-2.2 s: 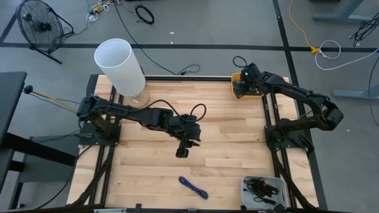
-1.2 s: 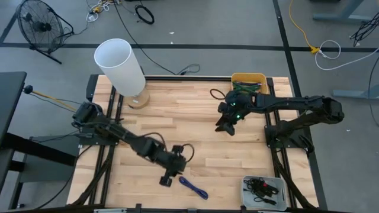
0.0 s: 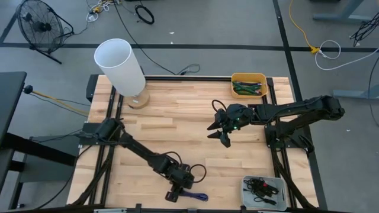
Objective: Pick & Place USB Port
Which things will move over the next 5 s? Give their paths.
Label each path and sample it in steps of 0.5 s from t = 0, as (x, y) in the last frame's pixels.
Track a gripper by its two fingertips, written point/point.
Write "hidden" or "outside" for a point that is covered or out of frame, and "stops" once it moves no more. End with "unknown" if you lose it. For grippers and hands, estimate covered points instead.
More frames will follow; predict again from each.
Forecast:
blue coiled USB cable: (192, 195) (192, 196) (193, 189) (190, 165) (185, 131) (187, 122) (193, 120) (202, 121) (208, 114) (217, 105) hidden
robot's left gripper: (185, 189)/(184, 193) (183, 192)/(182, 196) (184, 193)/(184, 193) (184, 157)/(184, 157) (175, 129)/(176, 129) (180, 128)/(180, 129) (190, 126)/(190, 126) (199, 127)/(199, 127) (200, 125)/(201, 127) (200, 128)/(200, 131) (200, 131)/(200, 133)
robot's right gripper: (208, 137)/(208, 130) (207, 136)/(208, 129) (208, 136)/(208, 129) (210, 137)/(211, 130) (210, 138)/(210, 131) (202, 133)/(201, 126) (199, 126)/(199, 118) (199, 122)/(199, 114) (199, 118)/(199, 117) (221, 92)/(221, 91) (240, 73)/(241, 72)

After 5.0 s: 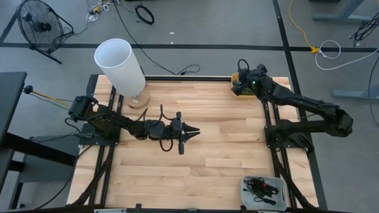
robot's left gripper: (200, 131)/(200, 133) (200, 131)/(200, 134) (200, 131)/(200, 133) (200, 130)/(200, 132) (198, 123)/(199, 126) (170, 112)/(170, 115) (154, 117)/(155, 119) (145, 115)/(145, 117) (145, 117)/(145, 119) (146, 120)/(146, 122) (149, 119)/(149, 121)
robot's right gripper: (240, 73)/(241, 72) (245, 70)/(246, 70) (245, 75)/(246, 74) (247, 76)/(253, 70) (231, 79)/(238, 73) (221, 113)/(220, 104) (230, 133)/(229, 124) (236, 129)/(235, 121) (242, 128)/(242, 119) (245, 140)/(242, 131) (240, 131)/(239, 123)

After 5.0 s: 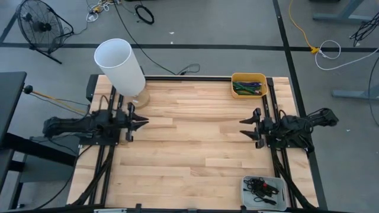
robot's right gripper: (240, 131)/(239, 123) (238, 122)/(239, 114) (238, 115)/(240, 108) (236, 124)/(236, 116) stops

